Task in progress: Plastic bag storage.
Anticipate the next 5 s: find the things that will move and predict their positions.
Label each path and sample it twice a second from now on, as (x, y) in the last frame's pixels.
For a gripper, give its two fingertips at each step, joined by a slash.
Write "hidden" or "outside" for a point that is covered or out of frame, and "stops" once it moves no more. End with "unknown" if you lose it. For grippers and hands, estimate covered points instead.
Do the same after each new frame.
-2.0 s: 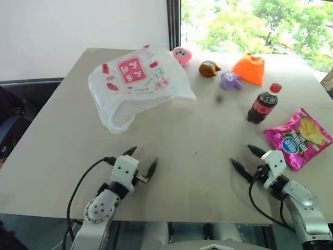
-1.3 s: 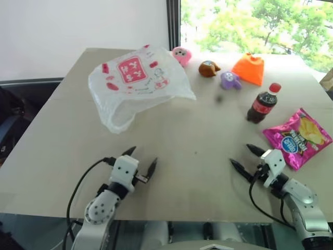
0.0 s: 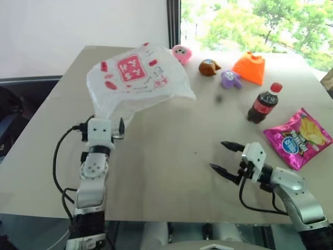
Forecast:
white plastic bag with red print: (137, 82) (137, 82) (141, 83) (143, 86) (140, 85) (139, 85) (140, 85) (141, 85) (144, 85) (145, 86) (146, 90)
pink chip packet: (299, 139) (299, 139) (305, 137) (311, 133) (331, 83) (256, 25) (189, 118) (194, 139) (197, 141) (196, 136) (192, 125)
left gripper: (94, 115)/(122, 117) (108, 115)/(113, 116) (120, 112)/(123, 112) (131, 114)/(133, 114) (129, 112)/(131, 111) (129, 113)/(131, 112) (134, 117)/(136, 117) (135, 117)/(137, 117) (136, 120)/(139, 120) (141, 122)/(143, 122) (148, 124)/(151, 124)
right gripper: (209, 164)/(221, 142) (213, 154)/(227, 134) (260, 137)/(278, 126) (293, 132)/(299, 130) (326, 95)/(332, 93) (270, 24)/(276, 22) (202, 119)/(204, 112) (212, 159)/(210, 146) (214, 150)/(219, 131) (196, 133)/(207, 126) (189, 123)/(197, 117)

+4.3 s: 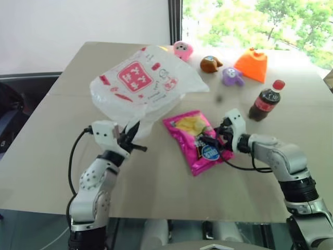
white plastic bag with red print: (145, 85) (146, 89) (147, 92) (149, 97) (148, 106) (144, 105) (144, 104) (159, 101) (174, 98) stops
pink chip packet: (198, 141) (194, 129) (190, 118) (182, 106) (160, 104) (153, 107) (155, 106) (165, 104) (175, 102) stops
cola bottle: (266, 102) (265, 101) (263, 101) (262, 100) (262, 101) (258, 97) (260, 98) (263, 99) stops
left gripper: (138, 121)/(140, 121) (145, 123)/(148, 123) (152, 125)/(155, 126) (160, 130)/(163, 132) (164, 139)/(166, 141) (143, 130)/(146, 135) (138, 133)/(142, 140) (132, 125)/(136, 129) (127, 117)/(130, 119) (129, 117)/(132, 118) (131, 117)/(134, 119)
right gripper: (198, 137)/(211, 130) (192, 127)/(201, 121) (185, 116)/(192, 111) (179, 106)/(183, 101) (173, 106)/(178, 94) (206, 93)/(219, 81) (203, 85)/(208, 81) (214, 110)/(224, 99) (225, 134)/(240, 116) (241, 118)/(253, 105) (247, 105)/(260, 94)

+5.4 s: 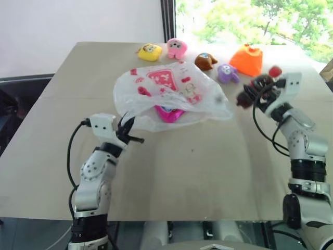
white plastic bag with red print: (170, 98) (170, 97) (171, 96) (170, 96) (172, 96) (175, 96) (170, 96) (168, 96) (169, 96) (174, 96) (177, 97)
pink chip packet: (171, 102) (172, 101) (174, 101) (174, 101) (181, 101) (181, 98) (180, 98) (180, 98) (180, 98) (181, 99) (183, 100)
cola bottle: (258, 89) (226, 91) (194, 94) (183, 99) (192, 102) (180, 117) (171, 128) (174, 117) (177, 115) (178, 127) (178, 127)
left gripper: (133, 116)/(135, 117) (140, 110)/(143, 111) (148, 104)/(150, 105) (152, 102)/(154, 104) (154, 104)/(156, 105) (155, 103)/(158, 104) (156, 103)/(158, 105) (156, 105)/(158, 106) (157, 106)/(159, 108) (158, 107)/(160, 109) (158, 101)/(161, 102)
right gripper: (243, 85)/(259, 77) (215, 84)/(229, 79) (186, 83)/(199, 80) (173, 92)/(188, 89) (184, 107)/(201, 96) (179, 110)/(196, 100) (181, 129)/(192, 108) (188, 110)/(202, 88) (200, 102)/(219, 84) (220, 116)/(233, 107) (232, 114)/(236, 111)

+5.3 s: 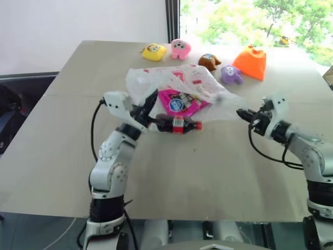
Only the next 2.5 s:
white plastic bag with red print: (180, 96) (187, 93) (185, 81) (181, 70) (171, 84) (166, 82)
pink chip packet: (184, 101) (196, 100) (202, 95) (200, 101) (191, 110) (188, 111)
cola bottle: (177, 124) (186, 116) (194, 103) (193, 105) (182, 110) (178, 115)
left gripper: (156, 89)/(158, 90) (142, 64)/(145, 65) (118, 39)/(124, 41) (97, 19)/(104, 21) (126, 41)/(129, 43) (98, 116)/(117, 127)
right gripper: (236, 111)/(239, 109) (243, 108)/(246, 105) (249, 94)/(251, 92) outside (299, 23)/(303, 20) (248, 126)/(265, 117)

